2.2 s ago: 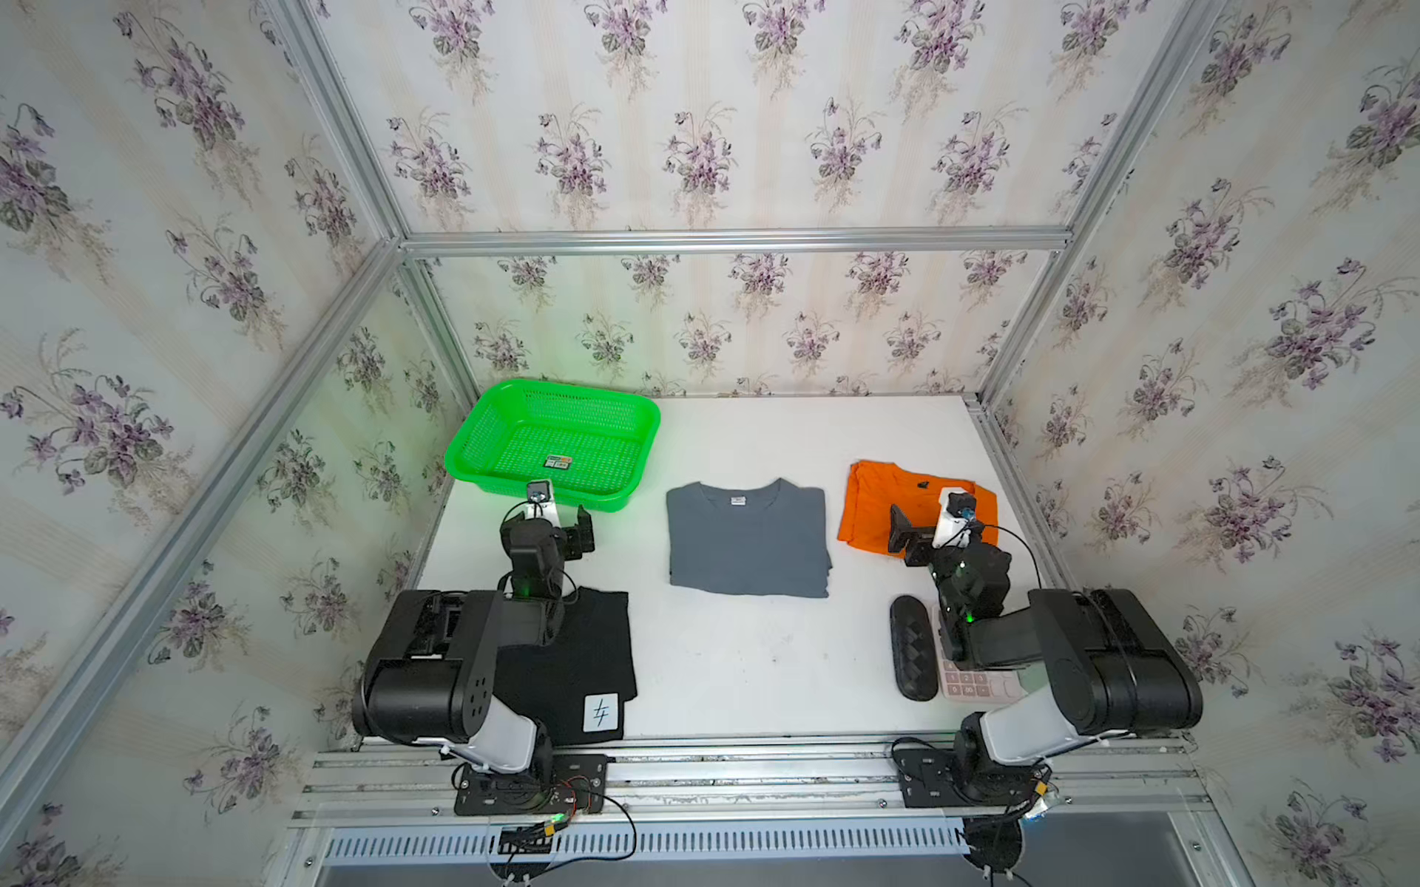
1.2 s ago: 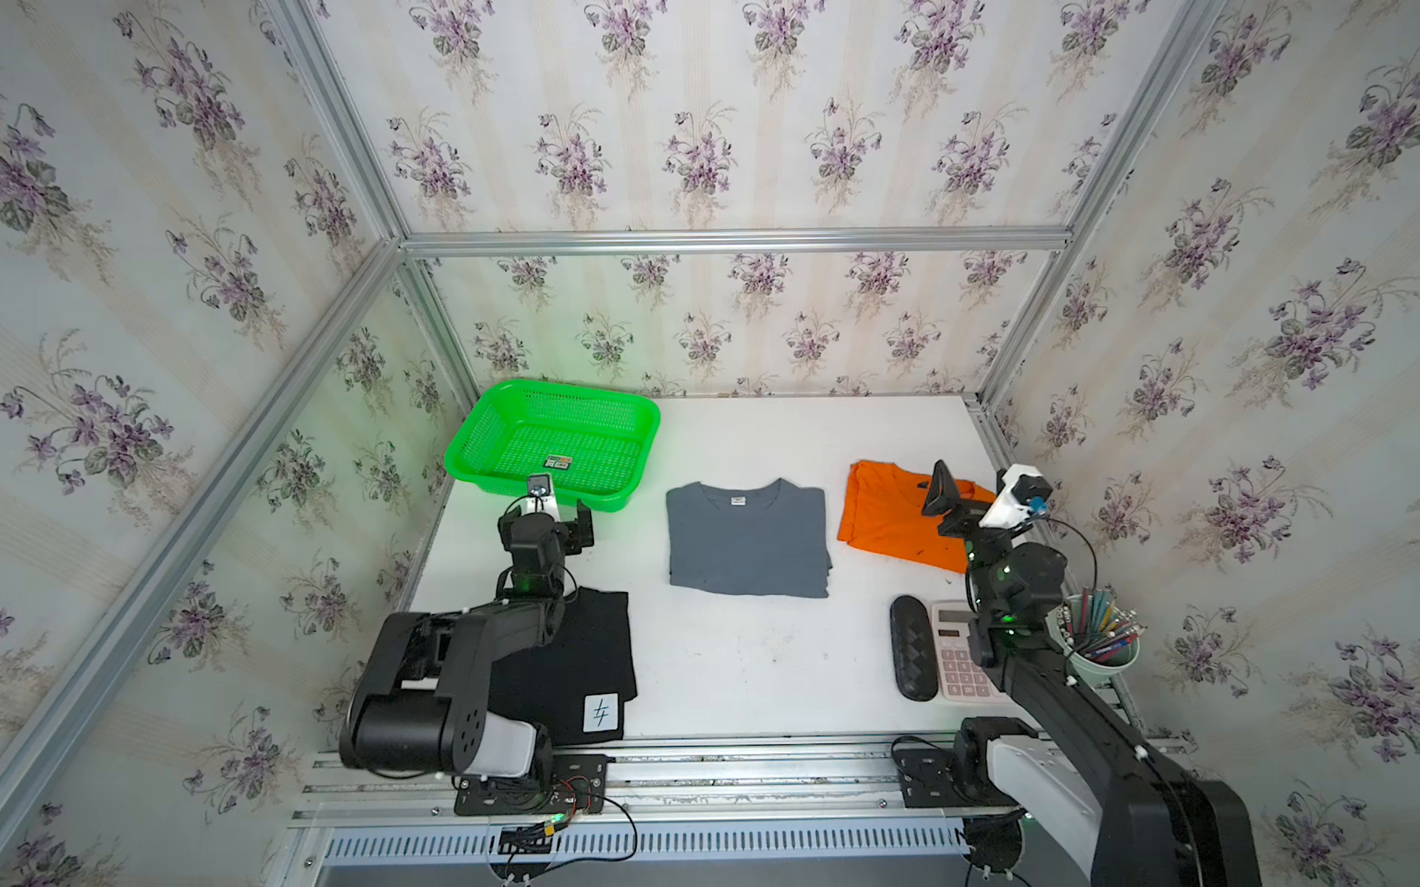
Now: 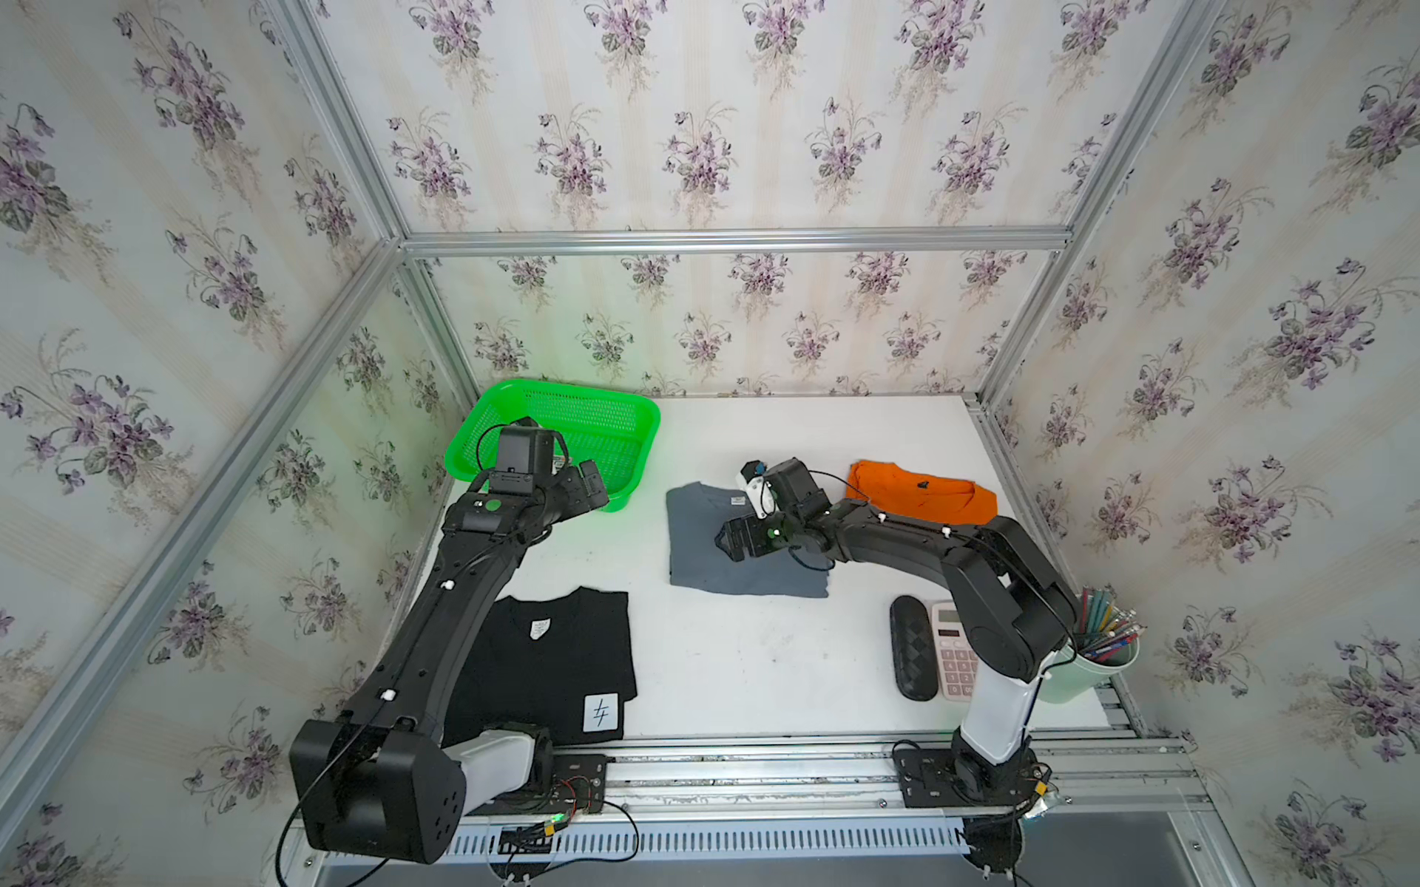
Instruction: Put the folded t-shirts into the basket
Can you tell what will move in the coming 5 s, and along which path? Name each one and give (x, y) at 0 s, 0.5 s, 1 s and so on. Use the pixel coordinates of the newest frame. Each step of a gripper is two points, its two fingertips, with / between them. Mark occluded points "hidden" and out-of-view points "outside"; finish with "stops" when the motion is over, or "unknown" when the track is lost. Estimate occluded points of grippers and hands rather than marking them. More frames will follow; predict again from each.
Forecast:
grey folded t-shirt: (748, 539) (741, 560) (748, 602) (772, 659) stops
robot's left gripper: (542, 501)/(598, 480) (540, 500)/(593, 473) (559, 511)/(610, 484) (589, 517)/(635, 491) (586, 516)/(633, 492) (573, 507)/(621, 482) (568, 479)/(619, 451) (564, 470)/(617, 447) (572, 457)/(625, 443) (601, 473)/(646, 459) (642, 478)/(681, 465)
robot's right gripper: (718, 541)/(759, 528) (719, 577)/(761, 557) (721, 654)/(760, 620) (715, 662)/(761, 628) (672, 546)/(718, 502) (672, 482)/(712, 436) (716, 469)/(762, 436) (746, 473)/(791, 461) (746, 458)/(790, 453) (765, 465)/(810, 463) (779, 463)/(827, 462)

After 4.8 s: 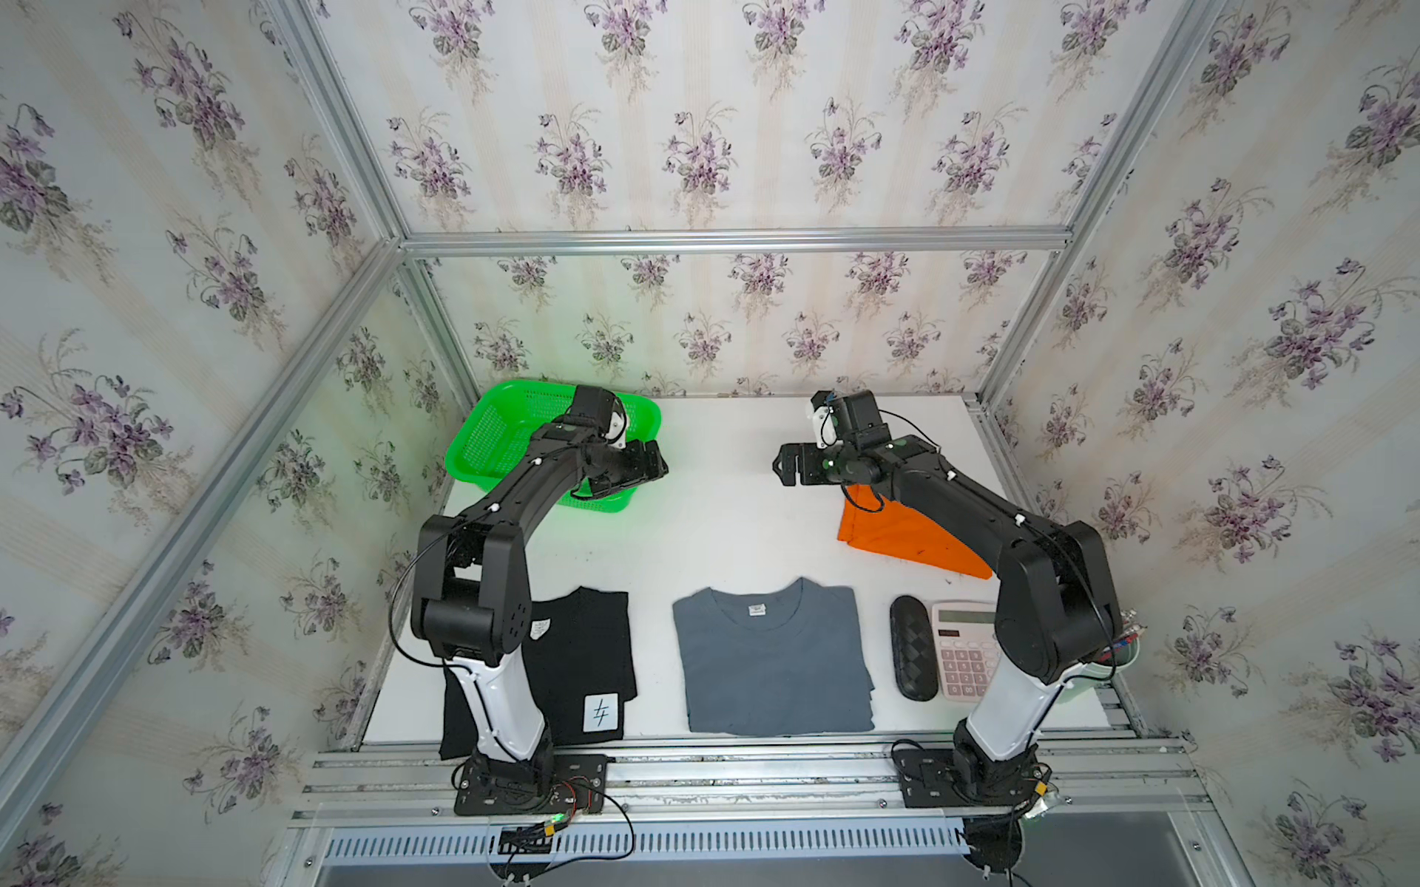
green plastic basket: (555, 441) (599, 450) (690, 475) (690, 475) (690, 475) (715, 473) (739, 472) stops
robot's left gripper: (627, 483)/(667, 469) (693, 476)/(730, 466) (779, 491)/(814, 481) (713, 449)/(757, 446) (585, 480)/(638, 473) (572, 491)/(624, 481) (598, 507)/(644, 495) (633, 542)/(677, 538) (654, 566)/(696, 563) (678, 592)/(718, 591) (677, 590)/(715, 599)
robot's right gripper: (776, 465)/(822, 464) (795, 460)/(844, 461) (811, 463)/(861, 466) (789, 452)/(837, 457) (735, 426)/(782, 428) (739, 448)/(786, 447) (762, 437)/(811, 435) (813, 478)/(867, 480) (826, 588)/(874, 589) (817, 601)/(857, 601) (813, 598)/(847, 598)

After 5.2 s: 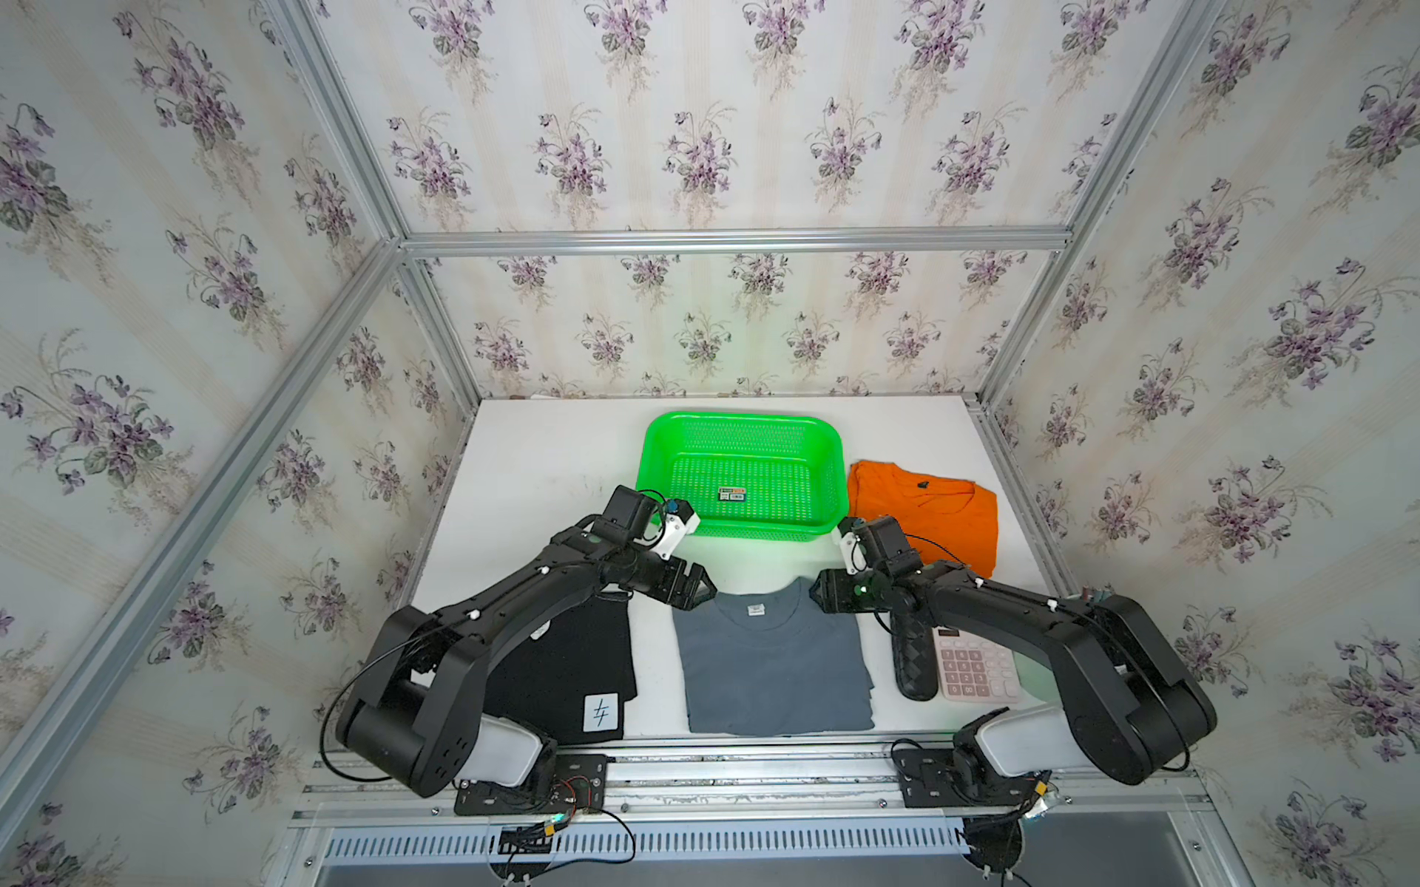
grey folded t-shirt: (772, 659) (768, 667) (765, 662) (761, 649) (757, 643) (744, 644) (742, 647) (748, 649) (764, 651) (770, 641) (770, 628)
robot's left gripper: (678, 580)/(715, 594) (689, 545)/(720, 578) (727, 539)/(742, 591) (771, 557)/(769, 610) (780, 589)/(779, 593) (771, 603)/(770, 607) (768, 602)/(767, 606) (768, 602)/(767, 606) (757, 584)/(751, 619) (720, 572)/(716, 633) (720, 585)/(715, 646)
robot's right gripper: (812, 597)/(841, 597) (814, 606)/(819, 606) (800, 599)/(803, 597) (797, 588)/(799, 583) (791, 591)/(796, 579) (791, 633)/(798, 587) (794, 653)/(795, 605) (791, 626)/(791, 618) (797, 608)/(797, 604) (799, 588)/(799, 583) (804, 575)/(804, 570)

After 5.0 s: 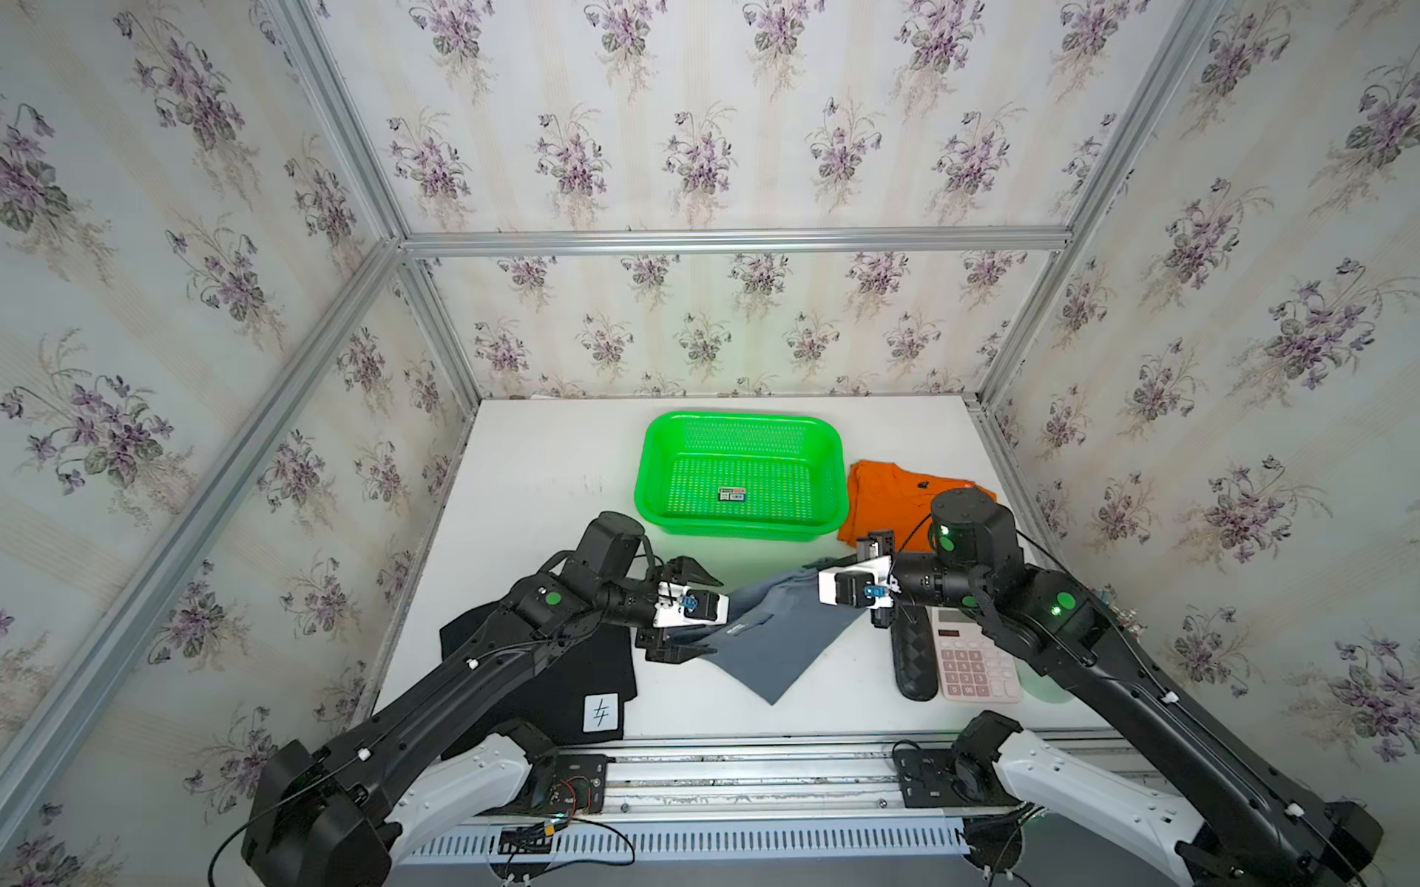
green plastic basket: (743, 472) (743, 472) (743, 472) (743, 472) (743, 472) (742, 472) (741, 465) (743, 457) (739, 484) (727, 512) (721, 493)
grey folded t-shirt: (770, 628) (774, 623) (774, 601) (781, 580) (777, 543) (754, 503) (743, 492) (741, 496) (740, 530) (743, 541) (739, 517)
robot's left gripper: (721, 587)/(715, 648) (717, 610)/(710, 672) (706, 598)/(705, 658) (700, 608)/(700, 609) (685, 536)/(686, 541) (681, 462)/(681, 466) (680, 446)/(681, 449) (697, 437)/(698, 440) (678, 513)/(679, 516) (669, 503)/(670, 507) (650, 484)/(652, 488)
robot's right gripper: (804, 573)/(804, 568) (803, 562)/(803, 557) (805, 551)/(805, 546) (806, 546)/(806, 541) (813, 487)/(815, 484) (796, 452)/(798, 449) (808, 454)/(811, 452) (800, 453)/(802, 451) (800, 514)/(802, 513) (801, 491)/(803, 489) (802, 478)/(804, 476)

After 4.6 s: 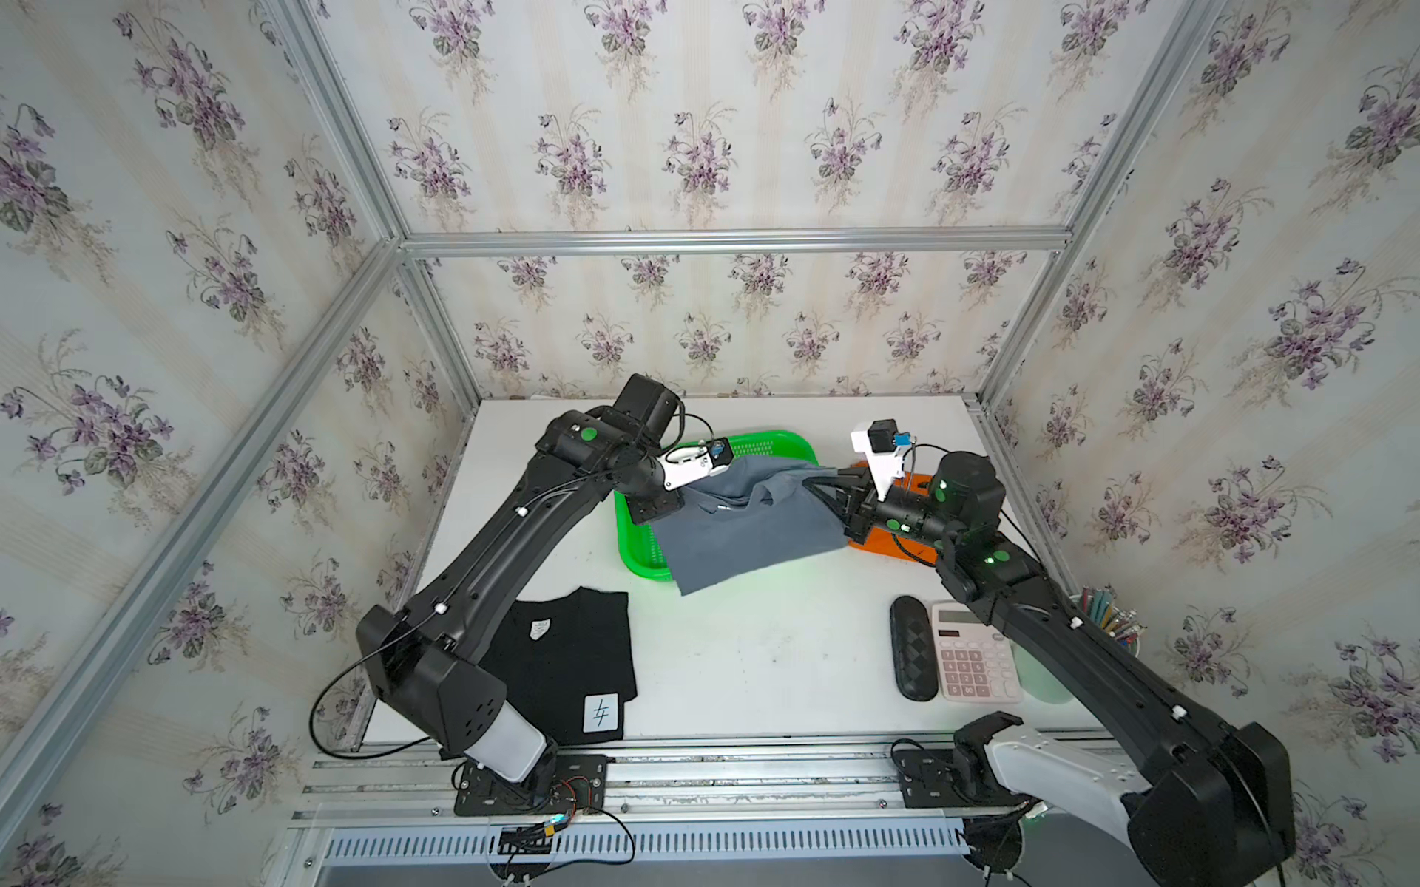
grey folded t-shirt: (745, 523) (738, 516) (725, 518) (727, 513) (726, 508) (727, 502) stops
robot's left gripper: (669, 491)/(670, 495) (652, 481)/(653, 485) (661, 475)/(662, 479) (667, 476)/(668, 480) (672, 491)/(673, 494) (674, 489)/(675, 492) (674, 482)/(676, 485) (658, 439)/(682, 481) (606, 410)/(658, 436) (496, 536)/(547, 500) (459, 644)/(481, 592)
robot's right gripper: (804, 480)/(806, 478) (797, 473)/(799, 471) (783, 469)/(785, 468) (779, 464)/(781, 462) (779, 475)/(781, 474) (773, 467)/(775, 466) (772, 460)/(776, 459) (780, 444)/(801, 443) (793, 450)/(816, 449) (700, 554)/(716, 529) (628, 638)/(628, 602)

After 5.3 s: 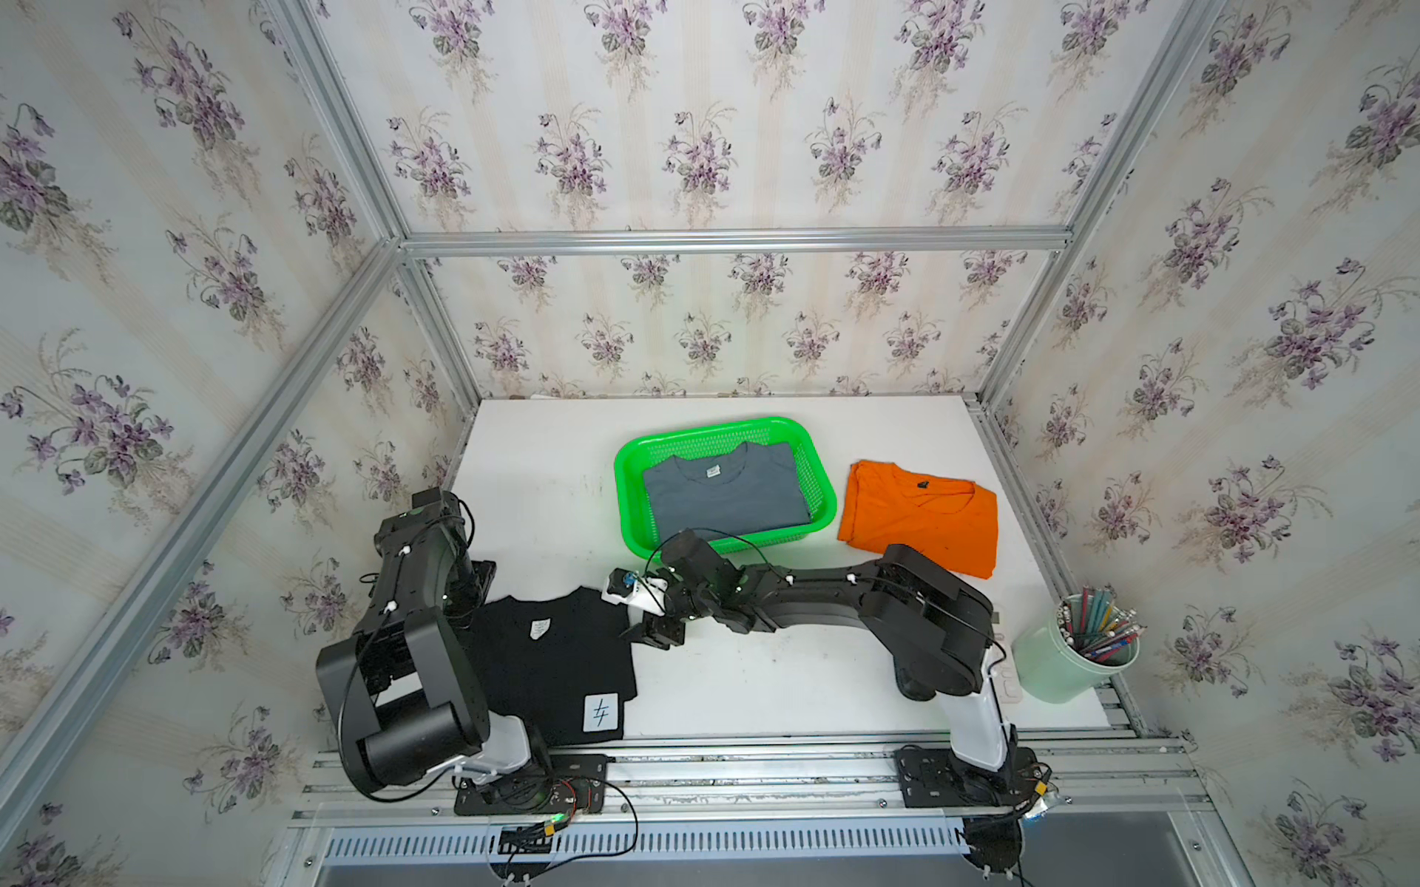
black folded t-shirt: (539, 670) (537, 668) (555, 672) (611, 679) (621, 683) (622, 684) (625, 687) (626, 687) (630, 673) (681, 604) (728, 528)
robot's left gripper: (461, 650)/(478, 600) (466, 641)/(480, 590) (465, 640)/(479, 589) (521, 615)/(545, 565) (553, 625)/(571, 578) (561, 616)/(578, 572) (572, 622)/(590, 581) (584, 616)/(594, 597) (583, 606)/(585, 604) (623, 559)/(625, 555) (662, 503)/(663, 500)
robot's right gripper: (622, 637)/(627, 602) (602, 628)/(613, 593) (621, 626)/(623, 621) (703, 663)/(708, 640) (691, 665)/(711, 612) (691, 648)/(703, 623) (696, 652)/(698, 648) (688, 654)/(688, 650) (691, 630)/(692, 626) (712, 566)/(714, 561) (768, 466)/(771, 462)

